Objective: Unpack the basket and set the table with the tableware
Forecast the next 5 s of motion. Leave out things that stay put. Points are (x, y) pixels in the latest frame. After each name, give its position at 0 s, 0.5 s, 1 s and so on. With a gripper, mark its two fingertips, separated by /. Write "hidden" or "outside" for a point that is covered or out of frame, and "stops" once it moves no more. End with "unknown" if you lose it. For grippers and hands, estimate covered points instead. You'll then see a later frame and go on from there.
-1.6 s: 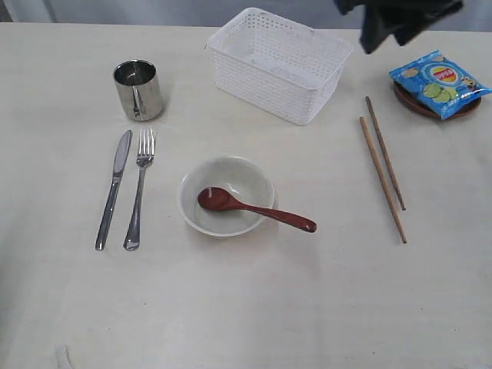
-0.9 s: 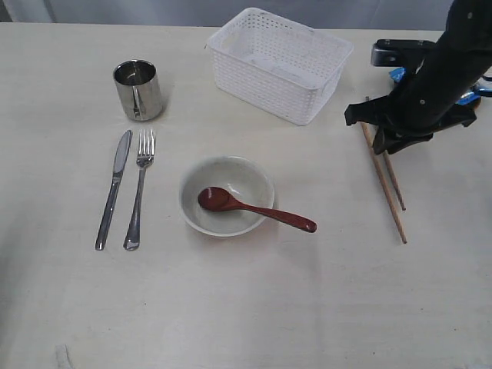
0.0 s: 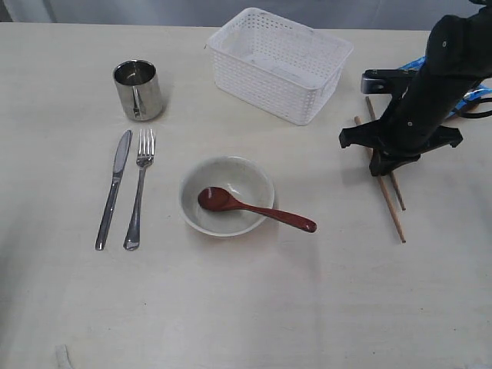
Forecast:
light brown wooden chopstick: (381, 179) (329, 138) (277, 114) (236, 157) (237, 178) (234, 184) (234, 181) (233, 186) (232, 190) stops
robot's right gripper: (375, 173)/(379, 173) (364, 127)/(368, 127) (260, 115)/(263, 111) (231, 157)/(232, 153) (231, 181)/(232, 177) (230, 186)/(230, 183) (230, 187)/(231, 183) (224, 186)/(225, 182) (227, 191)/(228, 188) (233, 186)/(240, 162) (341, 67)/(365, 51)

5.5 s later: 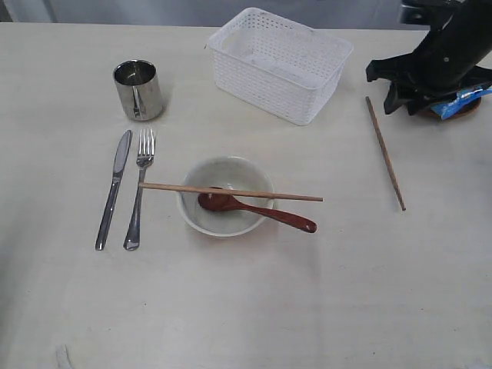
darker brown wooden chopstick: (386, 154) (386, 154) (391, 154) (390, 79) (233, 107) (234, 161) (234, 174) (235, 178) (233, 180) (230, 181) (229, 176)
robot's right gripper: (386, 109)/(410, 110) (370, 138)/(391, 140) (384, 145)/(387, 145) (380, 68)/(383, 68) (204, 124)/(206, 120) (220, 161)/(221, 158) (218, 178)/(219, 175) (218, 181)/(219, 177) (219, 180)/(220, 177) (217, 183)/(218, 180) (216, 184)/(217, 181)

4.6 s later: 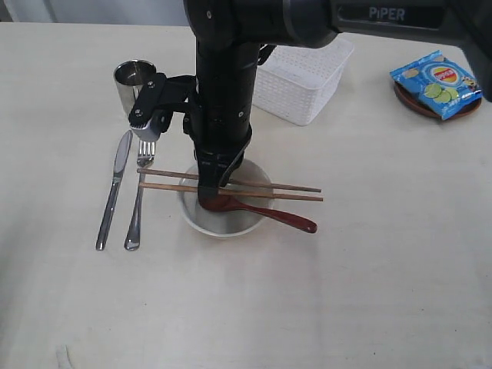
darker brown wooden chopstick: (229, 181) (230, 174) (231, 169) (234, 168) (233, 176) (233, 176) (233, 176) (233, 176) (236, 169) (251, 154) (259, 130)
robot's right gripper: (217, 183)/(218, 180) (216, 187)/(218, 180) (214, 195)/(219, 173) (237, 129)/(249, 111) (235, 120)/(244, 103) (264, 95)/(274, 80) (299, 168)/(307, 151) (284, 175)/(289, 159) (289, 189)/(294, 174) (299, 177)/(299, 175) (329, 159)/(330, 158)

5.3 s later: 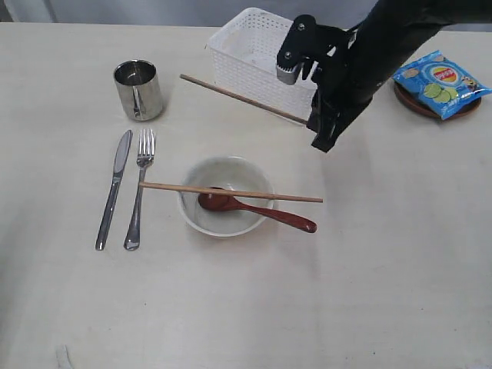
darker brown wooden chopstick: (257, 105) (207, 133) (213, 137) (224, 142) (233, 150) (236, 158) (228, 169) (222, 178) stops
robot's right gripper: (314, 128)/(314, 126) (268, 141)/(269, 139) (297, 139)/(297, 137) (292, 167)/(292, 164) (291, 171)/(291, 168) (292, 177)/(292, 174) (290, 179)/(290, 177) (292, 184)/(292, 181) (292, 185)/(292, 183) stops

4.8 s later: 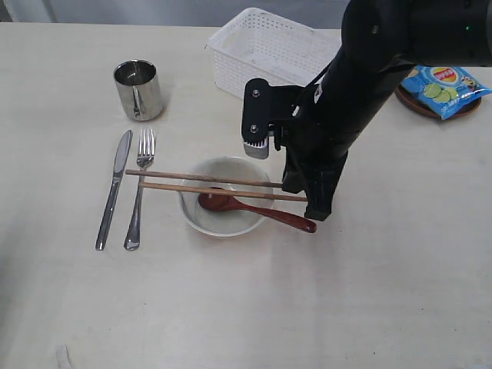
darker brown wooden chopstick: (219, 179) (219, 178) (218, 188) (217, 207) (216, 216) (216, 216) (216, 216) (217, 210) (218, 203) (219, 200) (219, 198)
robot's right gripper: (290, 187)/(290, 185) (289, 187)/(289, 185) (289, 185)/(289, 183) (289, 196)/(290, 176) (284, 174)/(286, 153) (192, 222)/(194, 195) (144, 278)/(144, 278) (143, 240)/(143, 240) (152, 211)/(152, 211) (148, 210)/(148, 210) (139, 222)/(139, 222)

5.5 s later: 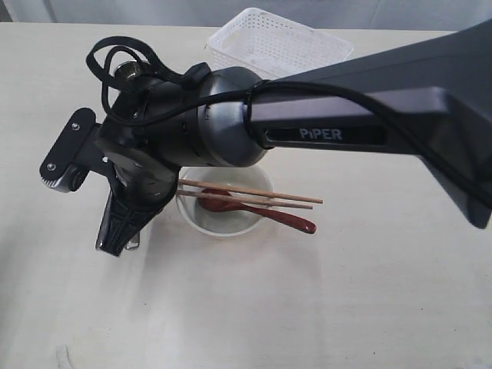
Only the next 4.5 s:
robot's right gripper: (147, 200)/(147, 200) (154, 191)/(154, 191) (171, 161)/(171, 161) (328, 108)/(328, 108) (347, 193)/(347, 193) (323, 213)/(323, 213) (321, 213)/(321, 213) (330, 200)/(330, 200) (388, 76)/(388, 76) (273, 49)/(299, 36)

